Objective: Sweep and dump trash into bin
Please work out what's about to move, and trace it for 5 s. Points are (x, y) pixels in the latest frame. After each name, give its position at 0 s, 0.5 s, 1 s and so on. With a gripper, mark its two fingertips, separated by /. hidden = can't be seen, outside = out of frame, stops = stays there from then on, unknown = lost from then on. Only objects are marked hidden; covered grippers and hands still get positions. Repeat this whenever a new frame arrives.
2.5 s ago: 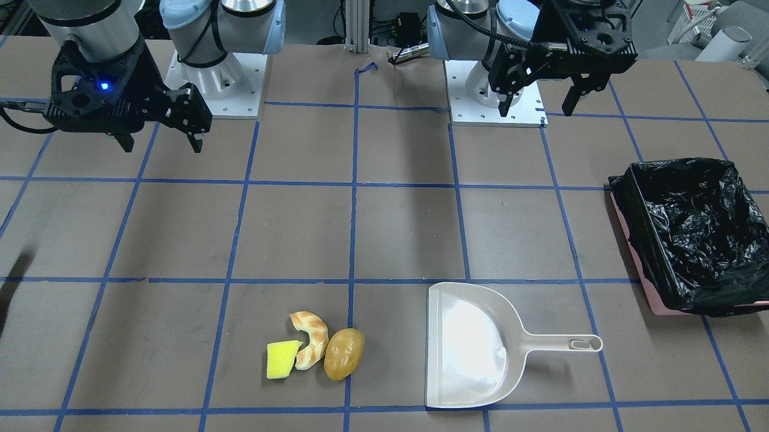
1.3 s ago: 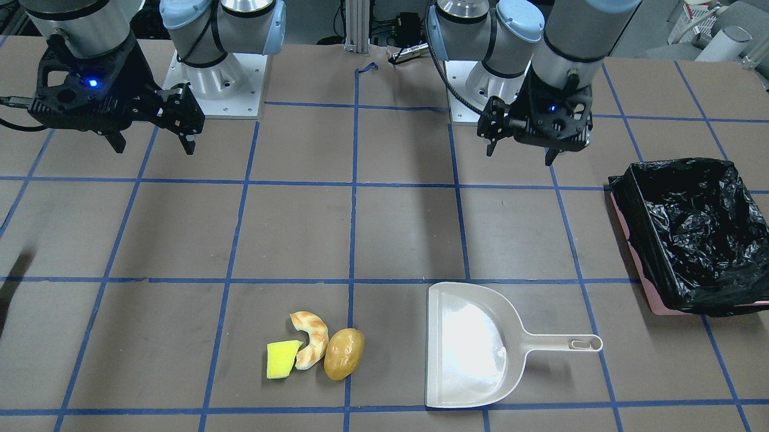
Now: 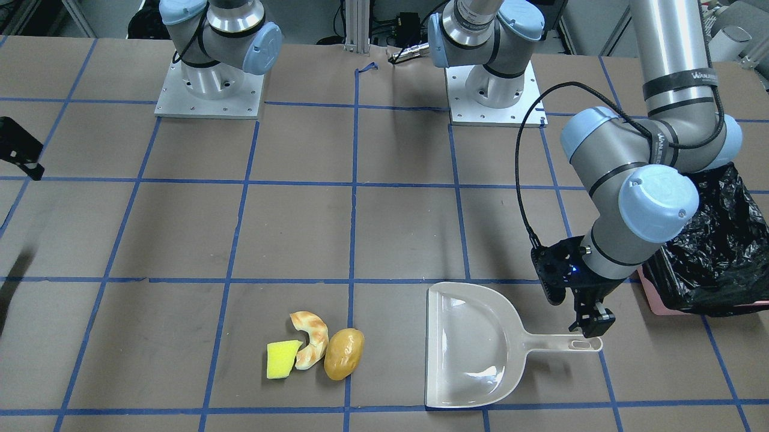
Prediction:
robot's left gripper: (574, 325)/(552, 280) (561, 342)/(552, 296) (563, 352)/(553, 306) (564, 357)/(555, 311) (570, 360)/(559, 315) (572, 362)/(562, 323) (568, 353)/(563, 335) (566, 347)/(564, 341) (565, 349)/(563, 343) (568, 359)/(562, 334) (566, 357)/(560, 336)
robot's right gripper: (42, 177)/outside outside outside outside outside outside outside outside outside (1, 253)/outside (69, 261)/(54, 263)

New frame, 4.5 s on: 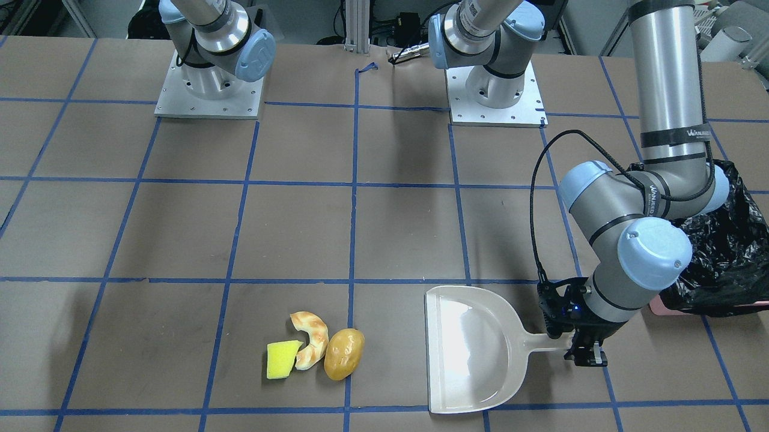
white hand brush with black bristles: hidden hidden hidden (168, 329) (195, 325) (209, 323) (223, 320) (245, 319) (270, 319) (286, 318) (315, 317)
yellow-green sponge: (282, 359) (282, 359) (282, 359) (282, 359) (282, 359) (282, 359) (282, 359) (285, 360) (293, 361) (307, 361) (334, 359)
croissant: (311, 338) (311, 338) (311, 338) (311, 338) (311, 338) (311, 338) (311, 338) (312, 339) (317, 341) (328, 340) (353, 337)
brown potato: (344, 354) (344, 354) (344, 354) (344, 354) (344, 354) (344, 354) (344, 354) (344, 354) (347, 356) (357, 360) (373, 372)
robot's right gripper: (3, 254)/outside (71, 261)/(56, 262) (138, 256)/(124, 256) (185, 253)/(170, 255) (215, 252)/(201, 253) (234, 249)/(220, 249) (248, 248)/(235, 247) (270, 246)/(257, 245) (295, 249)/(282, 247) (319, 247)/(306, 245) (357, 250)/(345, 247)

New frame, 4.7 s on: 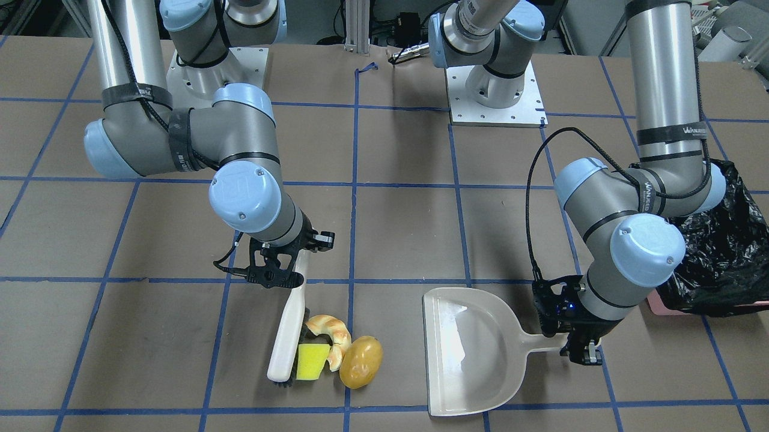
white hand brush with black bristles: (291, 318) (326, 316) (360, 314) (395, 312) (420, 308) (433, 303) (435, 297) (400, 292) (396, 321) (386, 344) (368, 360)
yellow-green sponge: (311, 361) (345, 358) (379, 354) (412, 351) (437, 343) (457, 335) (471, 327) stops
croissant: (332, 340) (362, 336) (393, 332) (423, 328) (426, 322) stops
brown potato: (361, 361) (379, 376) (398, 391) (416, 406) stops
robot's right gripper: (328, 248)/(315, 246) (366, 250)/(353, 248) (393, 245)/(381, 242) (428, 243)/(415, 239) (456, 238)/(444, 235) (484, 236)/(472, 232) (481, 228)/(469, 223) (435, 217)/(422, 213) (406, 231)/(392, 230) (394, 269)/(380, 271) (363, 287)/(349, 289)

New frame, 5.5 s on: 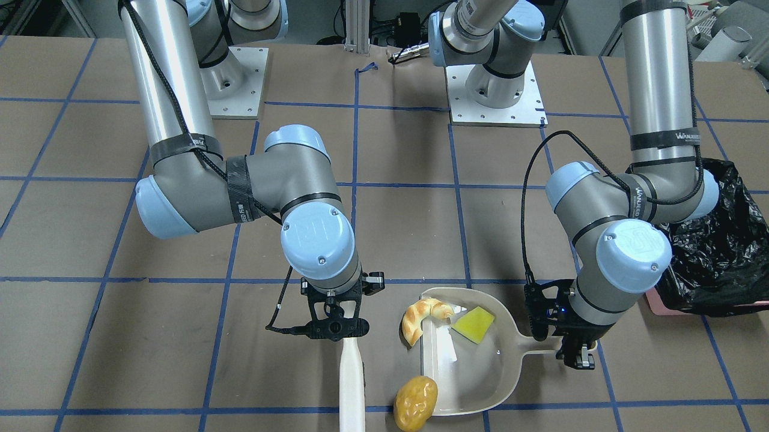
white dustpan: (478, 350) (478, 350) (478, 350) (477, 350) (477, 350) (479, 350) (479, 352) (478, 355) (477, 357) (481, 358) (519, 335)
white hand brush with black bristles: (351, 376) (367, 369) (386, 357) (406, 342) (426, 327) (436, 320) (384, 325) (296, 336) (208, 347) (103, 341) hidden
yellow-green sponge: (473, 324) (473, 324) (473, 324) (473, 323) (474, 323) (476, 325) (476, 327) (476, 329) (475, 331) (479, 331) (517, 312)
croissant: (424, 319) (424, 319) (426, 317) (430, 312) (434, 308) (436, 310) (436, 313) (435, 317) (433, 321) (443, 322) (485, 302)
brown potato: (416, 403) (416, 403) (425, 400) (441, 393) (456, 388) (460, 390) (461, 391) (459, 392) (458, 392) (486, 393) (536, 369)
robot's left gripper: (560, 358)/(556, 341) (560, 358)/(556, 341) (560, 358)/(556, 341) (559, 358)/(555, 341) (559, 358)/(555, 341) (559, 357)/(556, 340) (563, 357)/(559, 340) (562, 358)/(558, 341) (560, 360)/(555, 342) (561, 364)/(554, 347) (586, 343)/(577, 325)
robot's right gripper: (357, 299)/(343, 300) (366, 298)/(353, 298) (396, 278)/(383, 278) (415, 270)/(402, 269) (444, 252)/(431, 251) (460, 246)/(447, 244) (435, 233)/(421, 230) (352, 235)/(337, 233) (248, 256)/(231, 255) (135, 256)/(118, 256) (29, 236)/(13, 236)

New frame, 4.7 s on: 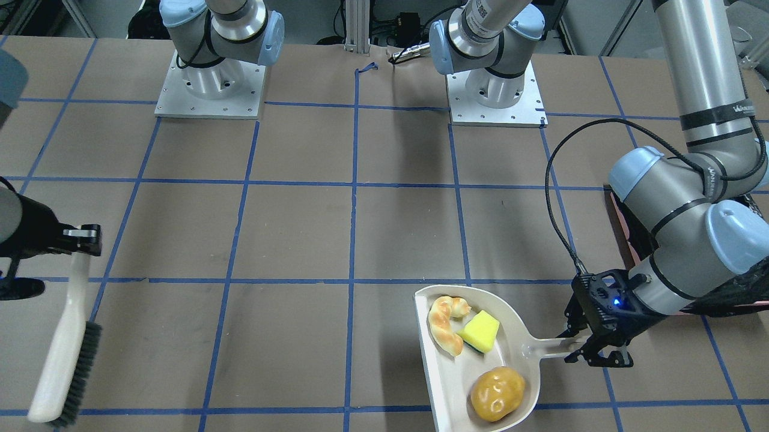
white dustpan: (483, 359) (535, 325) (587, 291) (648, 258) (718, 229) (733, 220) (748, 211) (760, 200) (760, 182) (760, 185) (760, 205)
yellow-green sponge: (481, 331) (534, 303) (588, 275) (653, 246) (728, 217) hidden hidden hidden (725, 248) (721, 250) (714, 253)
croissant: (447, 323) (502, 292) (558, 261) (624, 232) (699, 205) (720, 199) (740, 192) (748, 192) (713, 211) (689, 221) (673, 225)
brown potato: (497, 394) (554, 358) (610, 322) (677, 286) (753, 251) hidden hidden hidden (682, 283) stops
robot's left gripper: (566, 362)/(558, 344) (606, 327)/(596, 310) (685, 282)/(675, 265) outside outside outside outside outside outside outside outside
robot's right gripper: (100, 251)/(83, 252) (5, 231)/outside outside outside outside outside outside outside outside outside outside

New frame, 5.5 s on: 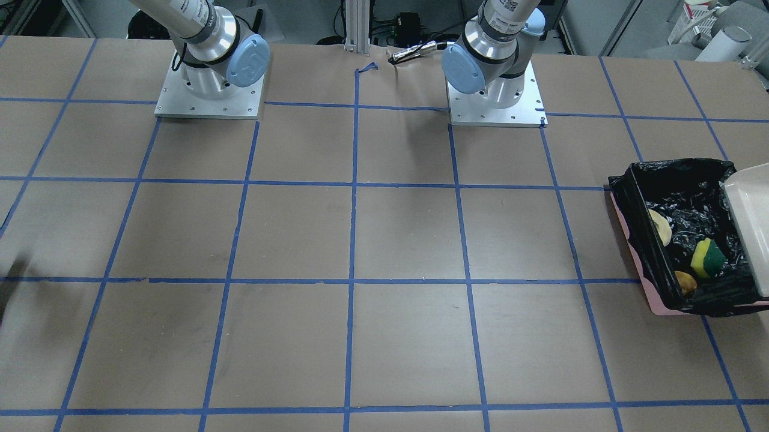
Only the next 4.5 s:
white dustpan: (759, 226) (688, 257) (616, 289) (545, 321) (521, 329) (502, 336) (491, 340) (495, 342) (498, 343) (501, 344)
robot's left gripper: outside outside (725, 310)/(718, 292) (641, 333)/(636, 316) (590, 348)/(587, 330) (574, 355)/(571, 338) (575, 360)/(572, 343) (586, 363)/(584, 346) stops
robot's right gripper: outside outside outside (72, 215)/(9, 212) (149, 196)/(86, 193) (188, 177)/(125, 177) (200, 178)/(139, 180) stops

